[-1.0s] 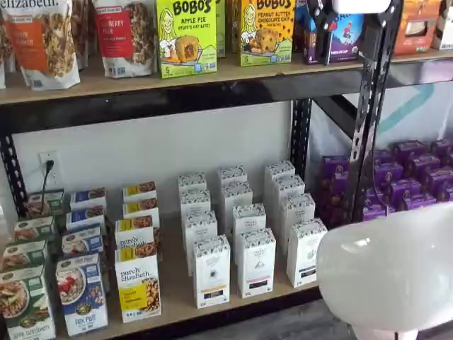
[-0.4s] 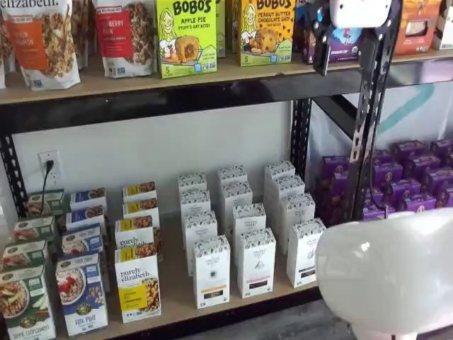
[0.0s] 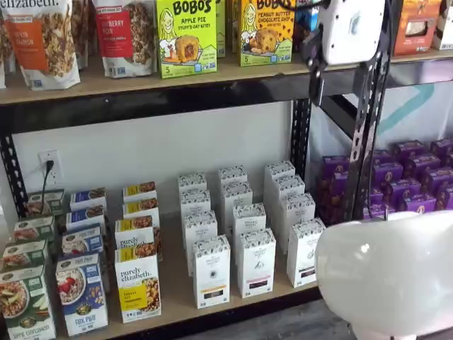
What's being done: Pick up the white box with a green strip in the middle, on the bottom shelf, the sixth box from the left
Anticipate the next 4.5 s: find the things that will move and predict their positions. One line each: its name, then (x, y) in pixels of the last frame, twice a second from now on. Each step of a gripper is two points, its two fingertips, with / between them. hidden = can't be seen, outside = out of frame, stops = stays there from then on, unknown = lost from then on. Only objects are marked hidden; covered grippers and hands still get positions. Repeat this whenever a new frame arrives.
white robot gripper with black fingers: (316, 106)/(358, 103) (300, 144)/(339, 140) (292, 181)/(329, 176) (292, 209)/(327, 203) (293, 225)/(328, 218) (295, 241)/(329, 234) (294, 249)/(328, 242) (292, 251)/(325, 244) (289, 253)/(323, 247) (289, 246)/(323, 240)

